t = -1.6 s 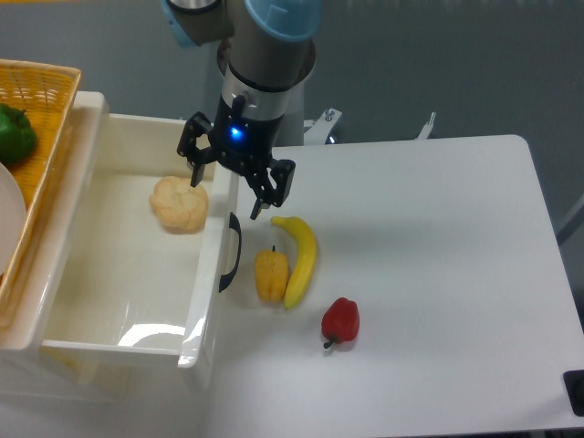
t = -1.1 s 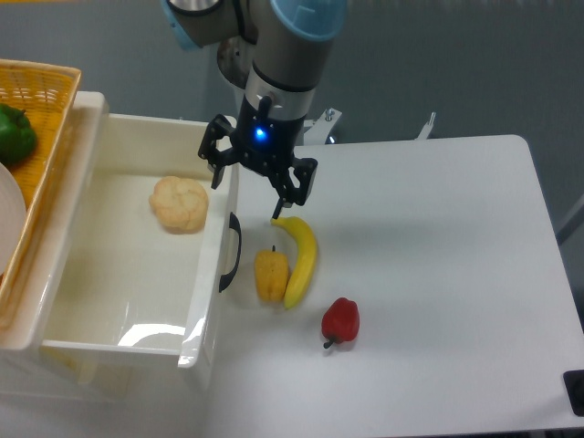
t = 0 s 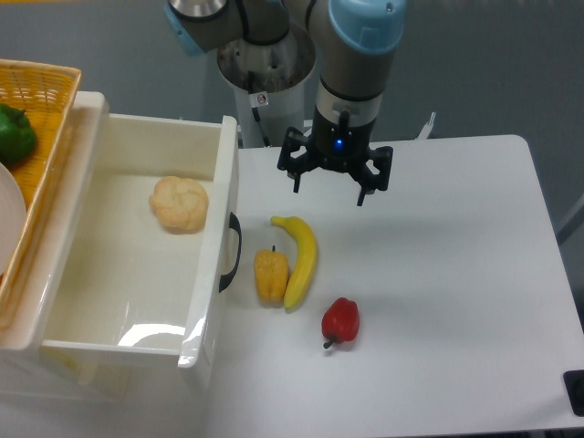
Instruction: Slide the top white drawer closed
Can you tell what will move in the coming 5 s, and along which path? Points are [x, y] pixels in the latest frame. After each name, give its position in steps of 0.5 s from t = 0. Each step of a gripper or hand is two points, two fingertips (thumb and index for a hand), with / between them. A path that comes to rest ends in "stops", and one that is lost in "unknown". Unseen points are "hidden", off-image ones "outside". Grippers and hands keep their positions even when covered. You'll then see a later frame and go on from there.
white drawer with black handle: [139, 241] [139, 241] [139, 241] [139, 241] [139, 241] [139, 241] [138, 241] [136, 240] [129, 239] [121, 243] [114, 242]
round bread roll: [179, 203] [179, 203] [179, 203] [179, 203] [179, 203] [179, 203] [178, 203] [175, 202] [168, 200] [160, 203] [153, 203]
gripper: [353, 199]/[295, 187] [372, 209]/[317, 204] [364, 241]/[311, 236] [344, 262]/[293, 255] [328, 271]/[278, 262] [314, 278]/[265, 267] [307, 280]/[257, 269] [301, 280]/[252, 268] [291, 282]/[242, 268] [281, 281]/[231, 266] [269, 280]/[219, 264]

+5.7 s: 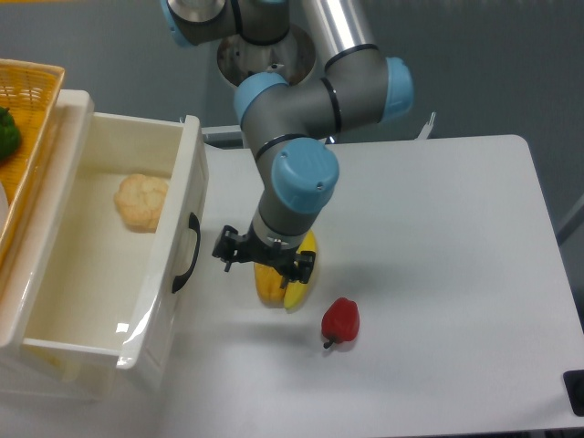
white drawer with black handle: [106, 241] [106, 241] [106, 241] [106, 241] [101, 240] [96, 238] [86, 236] [75, 235] [65, 235] [59, 235] [58, 235]
round bread roll: [143, 202] [143, 202] [143, 202] [143, 202] [138, 200] [130, 197] [115, 195] [96, 193] hidden hidden hidden
human hand: outside outside [77, 405]/[110, 368] [86, 401]/[110, 368] [90, 399]/[109, 371] [90, 399]/[109, 373] [90, 399]/[107, 378] [90, 399]/[107, 379] [90, 399]/[109, 373] stops
gripper: [278, 279]/[227, 264] [290, 285]/[240, 271] [276, 293]/[227, 278] [264, 293]/[215, 277] [258, 292]/[209, 275] [247, 290]/[198, 272] [232, 289]/[184, 269] [212, 288]/[164, 266] [192, 284]/[143, 263] [185, 284]/[137, 262] [184, 286]/[136, 263]

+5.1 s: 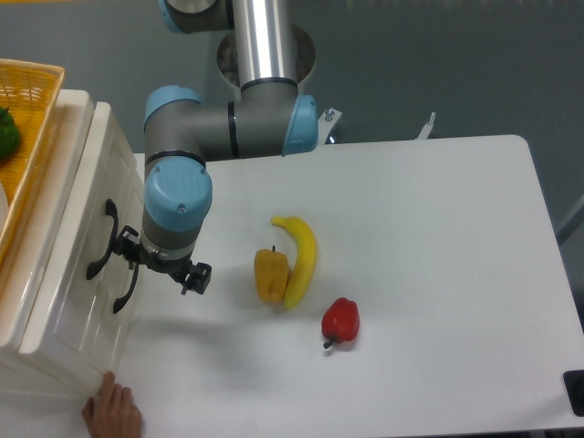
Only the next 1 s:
human hand: [90, 399]/[109, 373] [90, 399]/[109, 373] [87, 420]/[103, 398]
gripper: [184, 286]/[136, 263] [241, 292]/[194, 268] [322, 284]/[273, 262]

